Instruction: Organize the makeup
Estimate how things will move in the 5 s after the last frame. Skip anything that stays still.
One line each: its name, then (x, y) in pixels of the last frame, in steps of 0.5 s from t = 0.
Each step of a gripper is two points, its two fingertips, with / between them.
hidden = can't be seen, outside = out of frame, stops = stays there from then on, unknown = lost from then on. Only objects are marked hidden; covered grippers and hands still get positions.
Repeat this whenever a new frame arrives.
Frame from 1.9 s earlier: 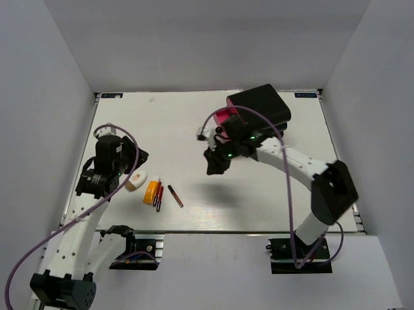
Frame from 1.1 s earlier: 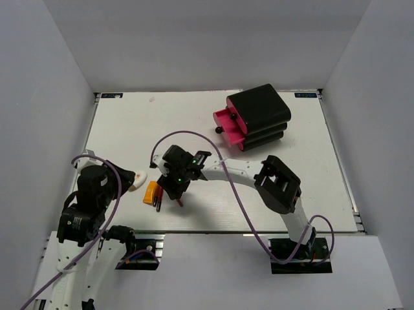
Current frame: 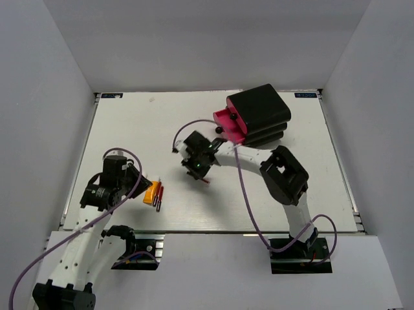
orange-red lip gloss with black cap: (199, 178) (218, 115) (231, 121) (231, 129) (234, 132) hidden hidden hidden hidden hidden hidden
red lip gloss with black cap: (157, 194) (157, 194) (157, 194) (157, 194) (157, 194) (157, 194) (157, 194) (157, 194) (158, 193) (165, 177) (197, 132)
dark red lip gloss with black cap: (160, 199) (160, 199) (160, 199) (160, 199) (160, 199) (160, 199) (160, 199) (162, 199) (163, 199) (169, 199) (171, 199)
robot's left gripper: (147, 187)/(151, 183) (152, 188)/(156, 185) (152, 189)/(156, 186) (152, 189)/(157, 186) (156, 191)/(157, 190) (153, 191)/(156, 190) (154, 193)/(157, 192) (155, 193)/(159, 192) (155, 193)/(159, 193) (162, 180)/(163, 180) (198, 127)/(200, 126)
robot's right gripper: (196, 177)/(197, 175) (213, 113)/(215, 112) (226, 116)/(227, 114) (227, 124)/(230, 121) (226, 123)/(227, 122) (227, 132)/(227, 132) (226, 133)/(226, 133) (227, 133)/(227, 133) (228, 132)/(228, 132) (225, 137)/(230, 133) (231, 139)/(231, 139)

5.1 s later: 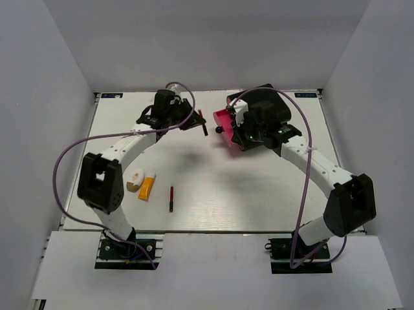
red lip gloss with black cap: (203, 123) (215, 114) hidden hidden hidden hidden hidden hidden hidden hidden hidden
dark red lip gloss with black cap: (171, 199) (169, 199) (164, 199) (159, 199) (152, 199) (148, 199) (148, 199) (148, 199) (152, 200) (155, 201) (160, 200)
robot's left gripper: (203, 122)/(204, 121) (226, 111)/(227, 111) (225, 116)/(230, 113) (225, 108)/(228, 106) (170, 166)/(172, 165) (150, 198)/(160, 196) (147, 195)/(159, 194) (145, 194)/(155, 194) (144, 197)/(158, 197) (151, 201)/(161, 201) (159, 207)/(163, 207)
robot's right gripper: (232, 139)/(232, 139) (239, 139)/(239, 139) (240, 139)/(240, 139) (233, 145)/(238, 140) (228, 153)/(228, 153) stops

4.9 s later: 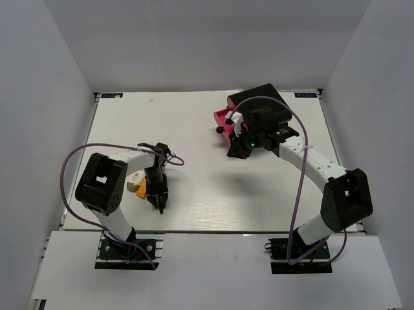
dark red lip gloss with black cap: (160, 201) (162, 196) (187, 147) (213, 118) (228, 119) hidden hidden hidden hidden hidden hidden
robot's left gripper: (157, 207)/(164, 206) (162, 202)/(165, 201) (192, 149)/(194, 148) (221, 123)/(222, 122) (231, 126)/(232, 125) (231, 126)/(235, 123) (218, 123)/(219, 122) (210, 132)/(215, 127) (216, 130)/(221, 124) (221, 127)/(224, 124) (226, 124)/(227, 122)
robot's right gripper: (228, 154)/(228, 154) (227, 156)/(229, 152) (234, 146)/(234, 146) (253, 126)/(253, 126) (259, 123)/(259, 123) (261, 121)/(261, 121) (261, 104)/(273, 100) (275, 94)/(287, 93) (277, 100)/(284, 100) stops

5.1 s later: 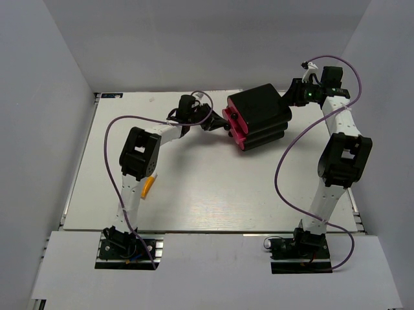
pink drawer with black knob: (248, 131) (248, 131) (248, 131) (248, 131) (248, 131) (248, 131) (247, 131) (243, 133) (234, 136) stops
robot's left gripper: (226, 124)/(227, 122) (232, 123)/(233, 122) (231, 125)/(233, 122) (225, 133)/(228, 128) (227, 135)/(232, 130) (231, 138)/(235, 133) (232, 138)/(235, 134) (228, 140)/(231, 137) (217, 145)/(220, 142) (210, 146)/(217, 140) (195, 137)/(203, 131)
robot's right gripper: (278, 101)/(283, 101) (278, 102)/(282, 101) (277, 102)/(283, 101) (277, 102)/(282, 102) (276, 103)/(282, 102) (276, 103)/(282, 102) (276, 103)/(282, 103) (276, 103)/(282, 103) (276, 103)/(282, 103) (273, 105)/(284, 104) (278, 103)/(292, 102)

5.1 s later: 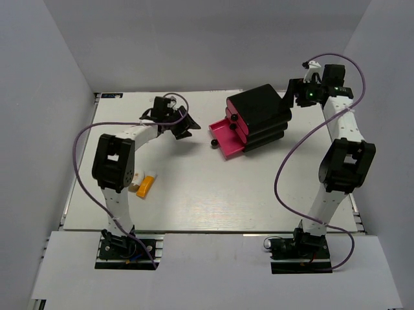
white bottle with gold cap: (135, 180) (135, 180) (135, 180) (135, 180) (135, 179) (140, 175) (160, 157) (194, 134) (216, 133) (222, 132) (224, 133)
robot's left gripper: (192, 134)/(200, 128) (168, 139)/(168, 139) (136, 162)/(149, 155) (125, 177)/(141, 172) (128, 181)/(145, 176) (131, 182)/(145, 178) (155, 157)/(167, 151) (202, 135)/(211, 127) (218, 135)/(228, 128) (221, 137)/(231, 129) (221, 133)/(233, 123)
robot's right gripper: (281, 102)/(296, 101) (269, 99)/(273, 96) (204, 151)/(204, 145) (200, 165)/(201, 157) (202, 168)/(203, 161) (203, 170)/(204, 162) (208, 155)/(208, 155) (231, 117)/(231, 117) (242, 116)/(242, 116) stops

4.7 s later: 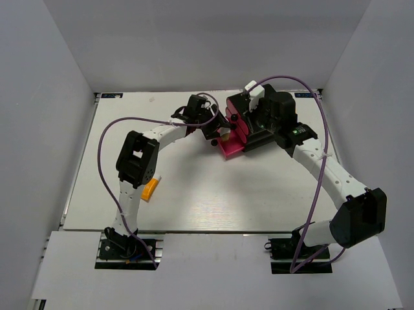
orange tube with white cap: (150, 188) (150, 188) (150, 188) (150, 188) (150, 188) (153, 189) (167, 180) (201, 152) (221, 138) (224, 137) (219, 136)
white bottle with gold cap: (224, 131) (224, 134) (226, 139) stops
robot's left gripper: (222, 135)/(231, 127) (221, 133)/(233, 123) (213, 131)/(223, 124) (173, 144)/(178, 142) (147, 178)/(164, 178) (149, 182)/(161, 183) (159, 179)/(166, 179) (202, 143)/(207, 140) (224, 126)/(228, 122) (220, 132)/(228, 123) (217, 119)/(217, 119)
robot's right gripper: (242, 116)/(242, 116) (242, 117)/(242, 117) (238, 121)/(238, 121) (223, 160)/(223, 146) (216, 163)/(214, 149) (219, 166)/(217, 151) (219, 162)/(218, 151) (228, 125)/(228, 125) (241, 117)/(241, 117) (246, 113)/(246, 113) (261, 96)/(261, 96)

